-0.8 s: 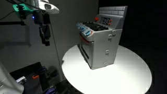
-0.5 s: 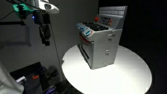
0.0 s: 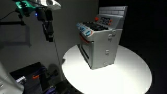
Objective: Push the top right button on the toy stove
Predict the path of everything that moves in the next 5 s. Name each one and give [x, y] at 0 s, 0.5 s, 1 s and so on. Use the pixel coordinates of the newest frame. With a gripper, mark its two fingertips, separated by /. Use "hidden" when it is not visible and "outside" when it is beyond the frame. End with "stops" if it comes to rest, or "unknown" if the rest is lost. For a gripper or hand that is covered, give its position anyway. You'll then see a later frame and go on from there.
black robot gripper: [48, 40]/[51, 42] [58, 34]/[62, 35] [70, 28]/[74, 29] [81, 21]/[86, 22] [90, 17]/[95, 19] [94, 18]/[99, 20] [97, 17]/[101, 19] [102, 19]/[105, 21] [108, 21]/[110, 22] [110, 21]/[112, 22] [111, 22]/[113, 23]

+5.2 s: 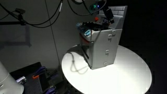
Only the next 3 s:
black robot gripper: [111, 22]/[113, 23] [112, 22]/[113, 23] [112, 22]/[114, 23] [109, 21]/[110, 21] [102, 18]/[104, 19] [89, 15]/[91, 16] [82, 13]/[83, 13]

